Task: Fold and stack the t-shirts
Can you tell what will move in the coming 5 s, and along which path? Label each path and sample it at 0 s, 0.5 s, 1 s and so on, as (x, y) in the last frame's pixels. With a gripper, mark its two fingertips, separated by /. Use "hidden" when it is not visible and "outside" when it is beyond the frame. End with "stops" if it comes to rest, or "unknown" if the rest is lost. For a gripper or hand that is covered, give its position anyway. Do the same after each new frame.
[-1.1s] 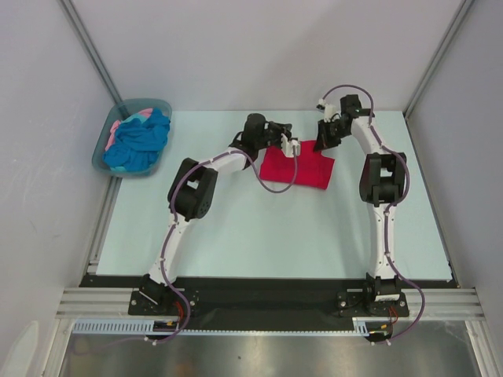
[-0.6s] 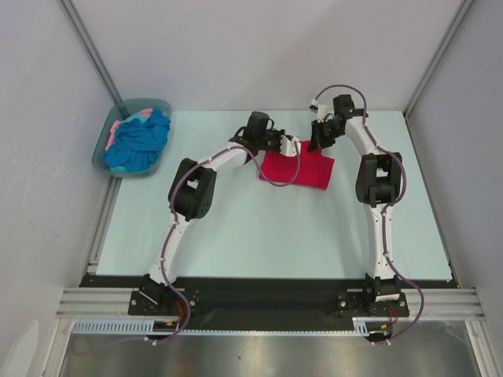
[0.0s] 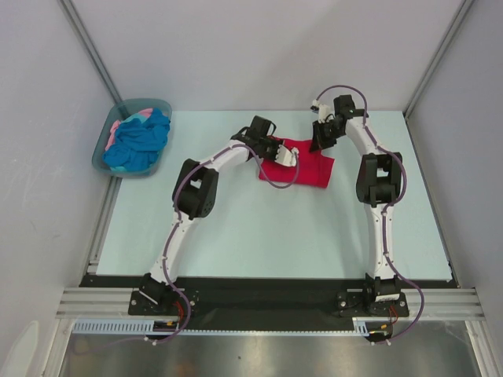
red folded t-shirt: (297, 163) (293, 158) (292, 158) (292, 158) (292, 158) (291, 157) (291, 156) (316, 148) (348, 137) (367, 133) (381, 130)
robot's left gripper: (278, 151)/(278, 151) (271, 145)/(271, 145) (265, 92)/(274, 115) (177, 67)/(198, 85) (172, 87)/(195, 102) (169, 75)/(193, 89) (168, 71)/(192, 84) (160, 60)/(186, 73) (161, 60)/(187, 74) (162, 60)/(187, 73) (164, 56)/(189, 71)
robot's right gripper: (310, 152)/(310, 152) (313, 153)/(313, 153) (308, 154)/(320, 150) (291, 175)/(296, 156) (291, 177)/(291, 156) (290, 183)/(289, 163) (287, 167)/(287, 167) (304, 159)/(304, 157) (345, 150)/(345, 149) (376, 145)/(376, 143) (392, 144)/(392, 143)

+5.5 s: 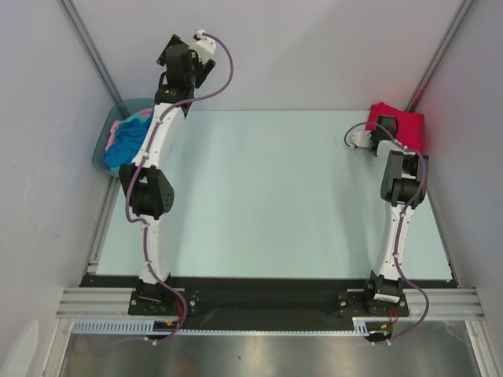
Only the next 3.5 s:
robot's left gripper: (170, 54)/(194, 69) (170, 54)/(194, 70) (170, 56)/(194, 71) (171, 67)/(195, 82) (169, 68)/(193, 83) (170, 69)/(194, 84) (171, 72)/(194, 87) (180, 88)/(204, 101)
robot's right gripper: (394, 138)/(395, 136) (376, 152)/(380, 130) (355, 106)/(355, 106) (374, 136)/(374, 136) (393, 137)/(393, 137) (397, 140)/(397, 140) (396, 142)/(396, 142) (333, 115)/(356, 103)

